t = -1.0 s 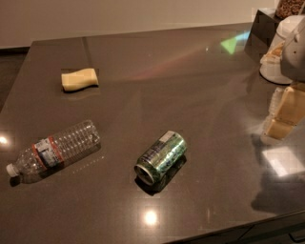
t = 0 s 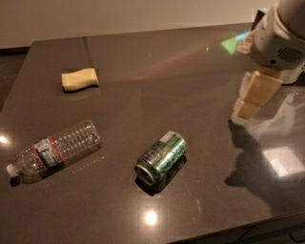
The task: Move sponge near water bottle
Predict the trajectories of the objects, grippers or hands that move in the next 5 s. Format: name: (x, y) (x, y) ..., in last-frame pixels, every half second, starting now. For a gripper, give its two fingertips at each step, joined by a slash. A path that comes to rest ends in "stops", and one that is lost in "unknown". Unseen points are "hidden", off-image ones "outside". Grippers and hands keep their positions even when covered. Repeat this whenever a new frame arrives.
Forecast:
robot gripper: (238, 122)/(242, 96) (208, 108)/(212, 84) (178, 94)/(182, 72) (154, 88)/(158, 67) (132, 82)/(136, 62) (117, 83)/(121, 63) (102, 84)/(106, 63) (89, 89)/(93, 67) (75, 92)/(80, 70) (68, 96)/(73, 73) (70, 97)/(74, 75)

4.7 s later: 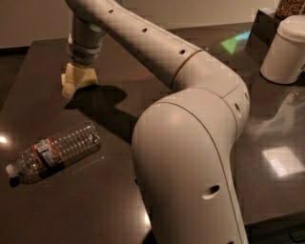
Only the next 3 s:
yellow sponge: (80, 80) (80, 80) (83, 78) (87, 76) (91, 74) (94, 82) (97, 91)
robot gripper: (67, 96)/(72, 73) (71, 97)/(76, 75) (78, 94)/(81, 75) (86, 90)/(88, 74) (94, 85)/(95, 72) (100, 95)/(98, 80) (105, 104)/(101, 87)

